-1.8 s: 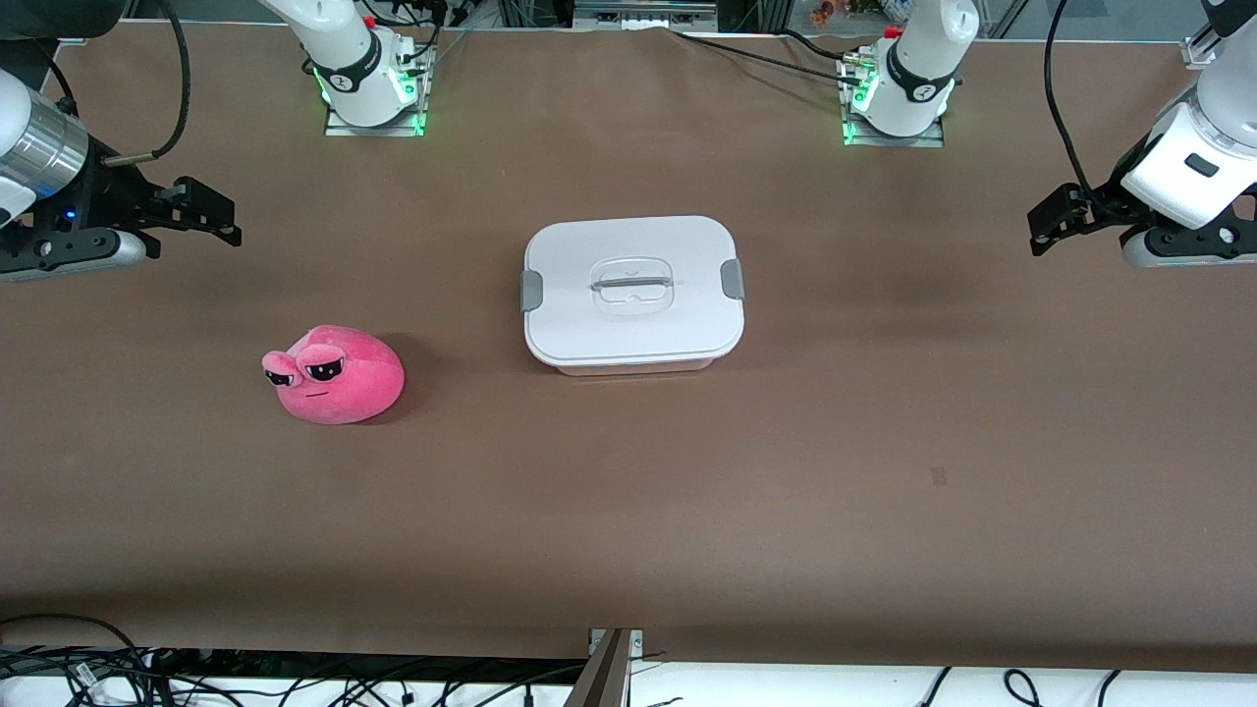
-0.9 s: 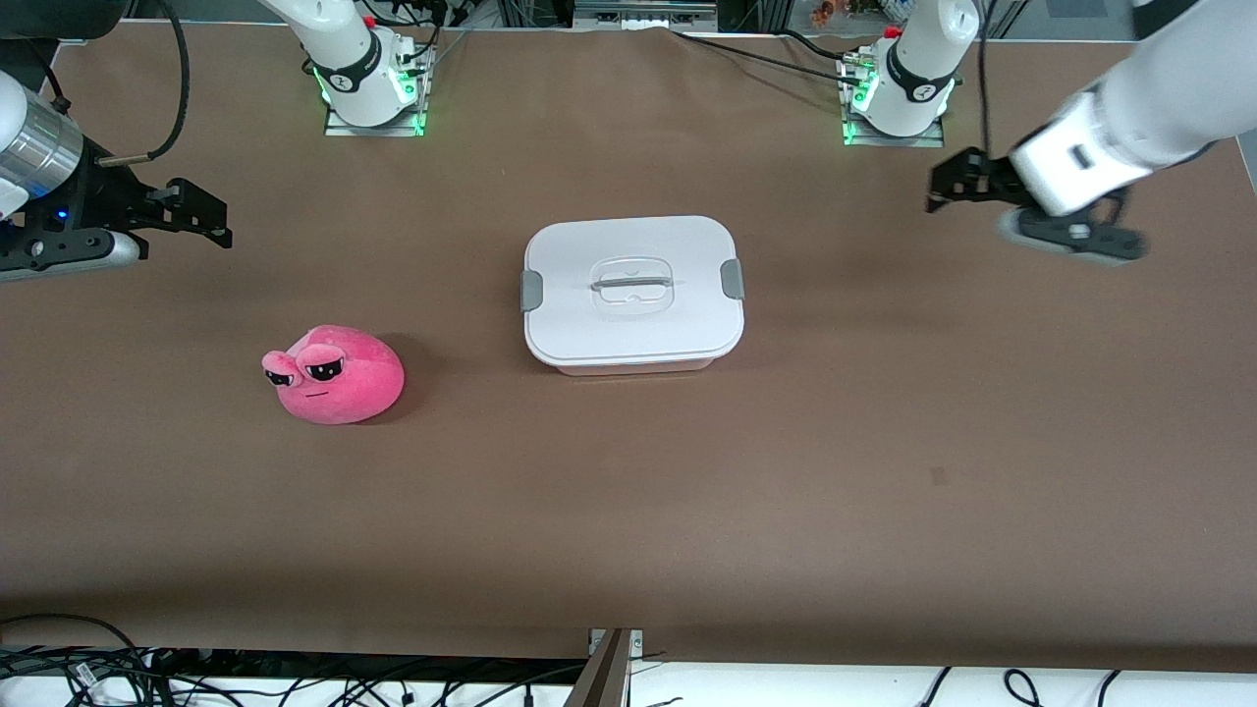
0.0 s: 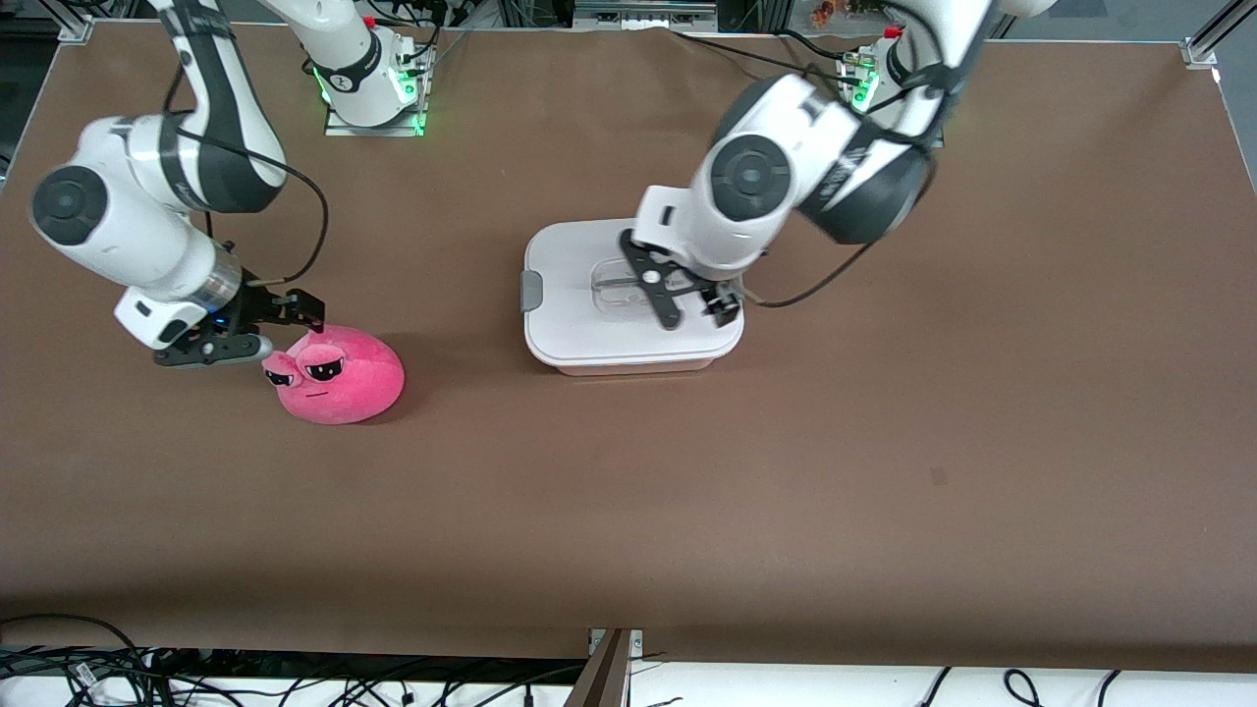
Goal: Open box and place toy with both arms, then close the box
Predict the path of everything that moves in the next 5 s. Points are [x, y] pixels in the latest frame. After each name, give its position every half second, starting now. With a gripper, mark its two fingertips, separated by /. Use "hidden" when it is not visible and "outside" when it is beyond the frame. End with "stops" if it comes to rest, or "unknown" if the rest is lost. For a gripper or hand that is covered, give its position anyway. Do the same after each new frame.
pink plush toy: [336, 375] [336, 375] [337, 376] [339, 378] [337, 375] [339, 363] [441, 318] [549, 262] [577, 269] [587, 282] [597, 295]
white box lid with grey handle: [632, 291] [632, 291] [632, 291] [634, 289] [670, 255] [816, 256] [1004, 309] [1058, 340] stops
robot's left gripper: [678, 254]/[708, 309] [631, 264]/[646, 316] [636, 275]/[643, 306] [633, 277]/[634, 281] [648, 245]/[649, 249] [807, 232]/[808, 237] [1012, 300]/[1013, 305] [1066, 337]/[1066, 342] stops
robot's right gripper: [258, 334]/[317, 328] [274, 340]/[330, 333] [290, 354]/[346, 347] [307, 359]/[341, 354] [318, 360]/[322, 359] [303, 349]/[307, 347] [415, 297]/[418, 292] [543, 231]/[544, 226] [573, 243]/[573, 239] [581, 264]/[581, 260] [588, 290]/[588, 286]

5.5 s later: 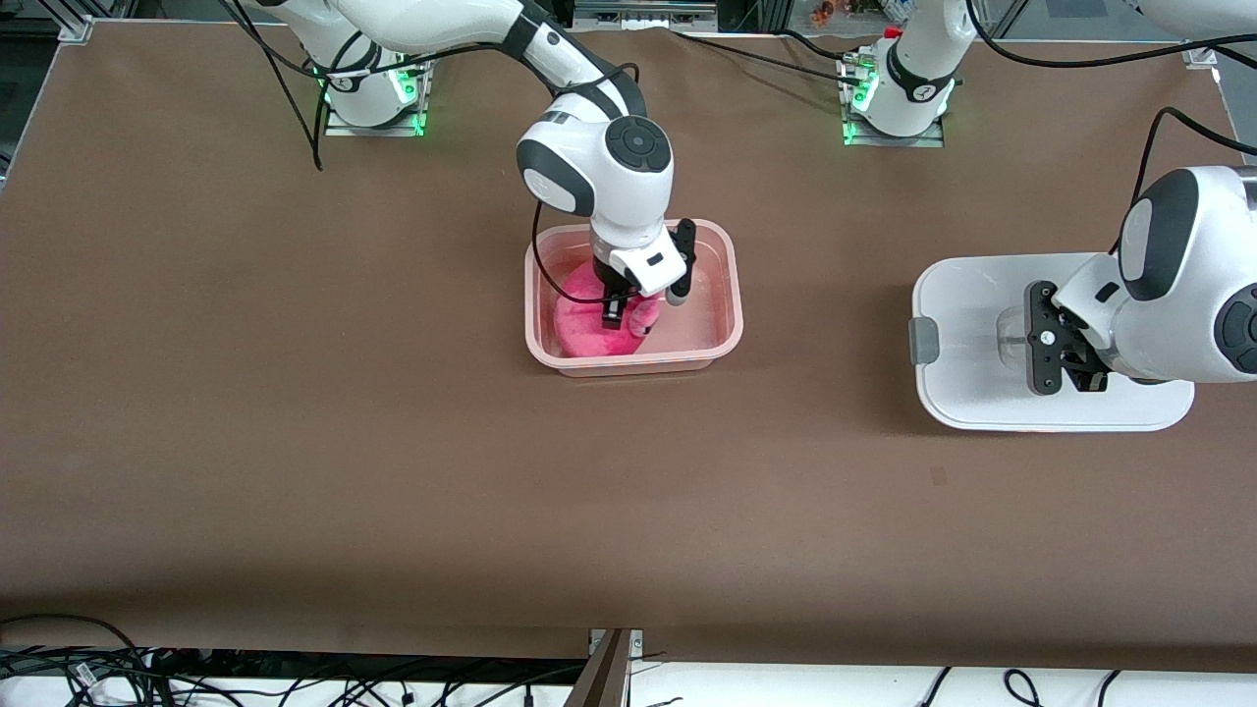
pink plush toy: [607, 308] [637, 308] [650, 308] hidden hidden hidden hidden hidden hidden hidden hidden
white box lid with grey handle: [1051, 342] [1043, 344] [964, 334] [787, 310] [669, 298] [635, 292] stops
robot's left gripper: [1059, 338]/[1060, 343] [1056, 338]/[1056, 343] [995, 333]/[994, 338] [790, 293]/[789, 297] [645, 282]/[645, 286] [640, 284]/[640, 288] [631, 277]/[632, 282] [636, 270]/[642, 297] [759, 240]/[802, 295] [976, 293]/[1054, 329] [1042, 273]/[1127, 278]
robot's right gripper: [612, 327]/[617, 298] [630, 342]/[652, 296] [470, 364]/[526, 317] [241, 273]/[318, 246] [141, 209]/[217, 198] [159, 239]/[233, 230] [150, 240]/[224, 232] [139, 240]/[213, 233] stops

